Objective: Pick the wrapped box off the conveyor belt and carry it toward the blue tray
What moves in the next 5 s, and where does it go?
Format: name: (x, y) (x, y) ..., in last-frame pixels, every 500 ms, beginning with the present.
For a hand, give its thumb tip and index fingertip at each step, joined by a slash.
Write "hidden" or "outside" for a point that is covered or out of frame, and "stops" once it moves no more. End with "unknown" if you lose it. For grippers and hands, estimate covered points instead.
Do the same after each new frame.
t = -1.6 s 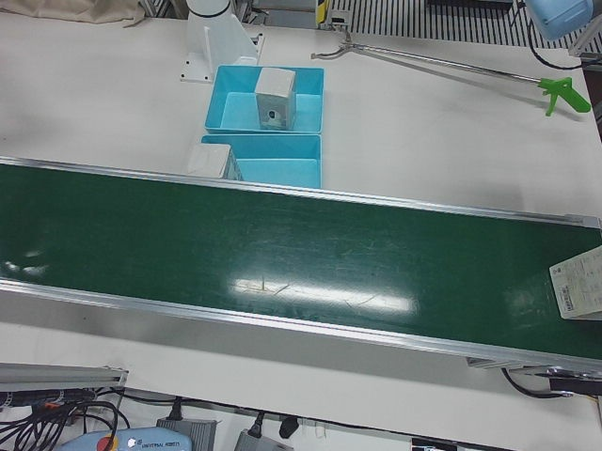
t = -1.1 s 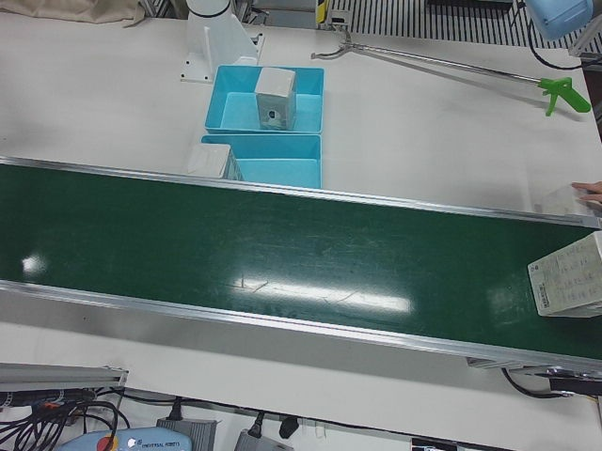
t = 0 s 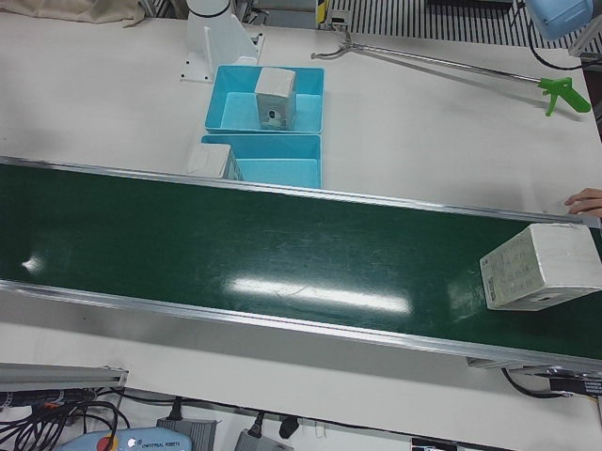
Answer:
plastic-wrapped white box: (541, 267) (517, 264) (493, 261) (468, 259) (443, 256) (418, 253) (393, 250) (369, 247) (344, 244) (319, 241) (293, 238)
human hand on the right: (583, 195)/(565, 203) (589, 194)/(573, 201) (594, 192)/(581, 199) (598, 191)/(587, 197) (600, 192)/(591, 196) stops

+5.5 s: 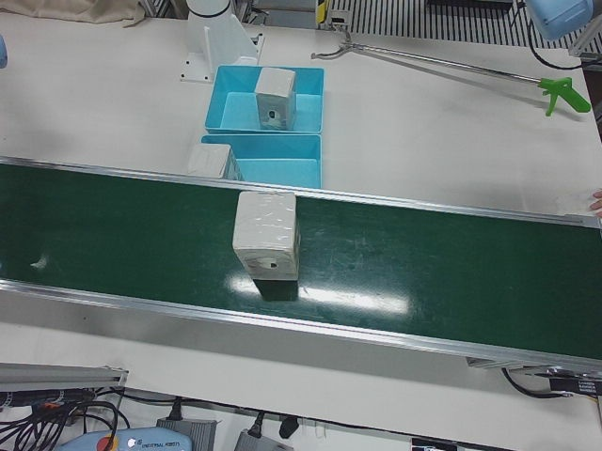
plastic-wrapped white box: (267, 235) (243, 232) (219, 230) (195, 227) (173, 224) (151, 221) (129, 219) (108, 216) (87, 214) (69, 211) (52, 209)

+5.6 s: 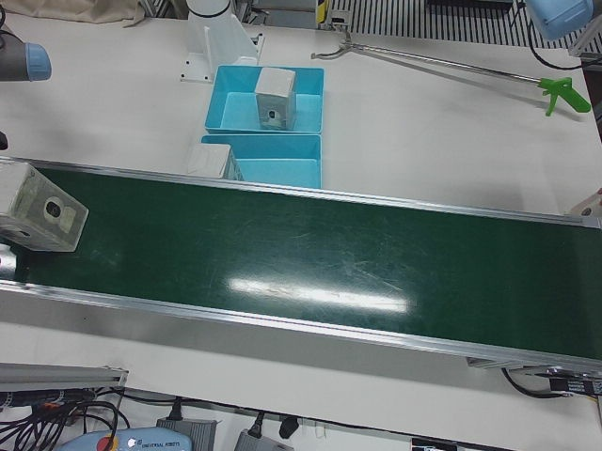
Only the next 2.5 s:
plastic-wrapped white box: (31, 207) (58, 168) (86, 130) (117, 99) (176, 114) (235, 130)
left robot hand: (5, 143)/(11, 254) (40, 116)/(50, 213) (75, 89)/(89, 173) (111, 65)/(128, 139) (151, 57)/(167, 143) (190, 49)/(205, 146)

